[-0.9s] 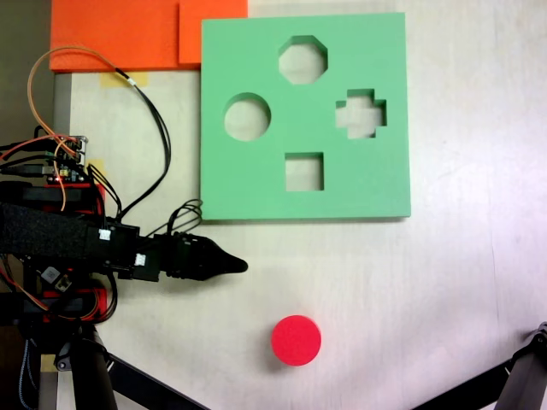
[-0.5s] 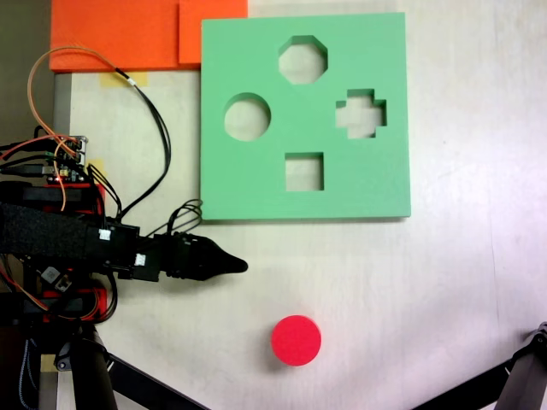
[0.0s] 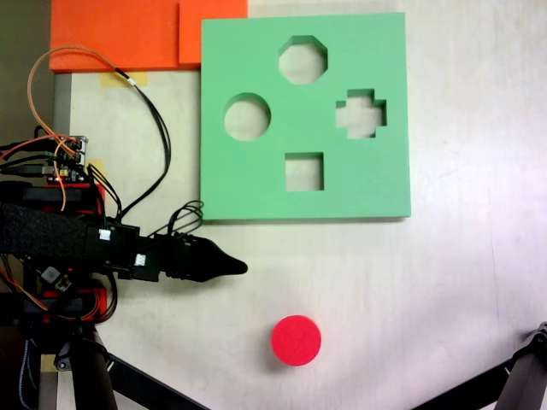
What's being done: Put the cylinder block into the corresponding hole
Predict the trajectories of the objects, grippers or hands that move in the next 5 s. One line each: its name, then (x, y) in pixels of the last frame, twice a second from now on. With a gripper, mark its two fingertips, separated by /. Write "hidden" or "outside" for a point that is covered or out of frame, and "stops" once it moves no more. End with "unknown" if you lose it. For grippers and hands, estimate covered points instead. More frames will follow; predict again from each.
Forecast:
red cylinder block: (296, 340) (296, 340) (296, 340) (296, 340) (296, 340) (298, 340) (309, 341) (309, 338) (309, 284) (271, 172) (246, 108)
gripper: (200, 256)/(226, 258) (237, 253)/(248, 248) (234, 276)/(238, 270) (252, 295)/(259, 293) (287, 312)/(299, 312) (298, 319)/(312, 321) (317, 325)/(328, 326) (317, 322)/(328, 323) (321, 258)/(324, 250) (273, 116)/(268, 95) (239, 113)/(238, 88)

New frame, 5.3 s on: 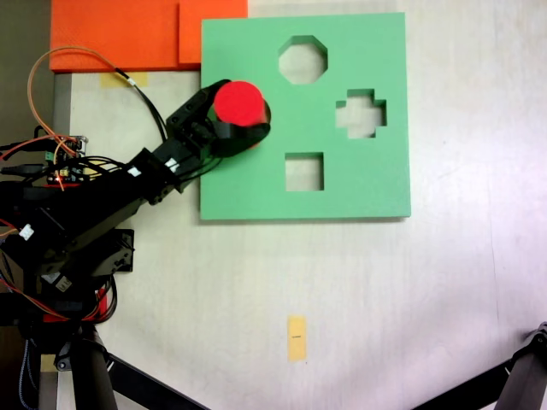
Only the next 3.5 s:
gripper: (237, 120)/(239, 92) (241, 112)/(243, 83) (234, 126)/(239, 92) (217, 144)/(218, 103) (261, 155)/(257, 140) (237, 254)/(254, 253) (201, 254)/(227, 255) (199, 254)/(226, 255)

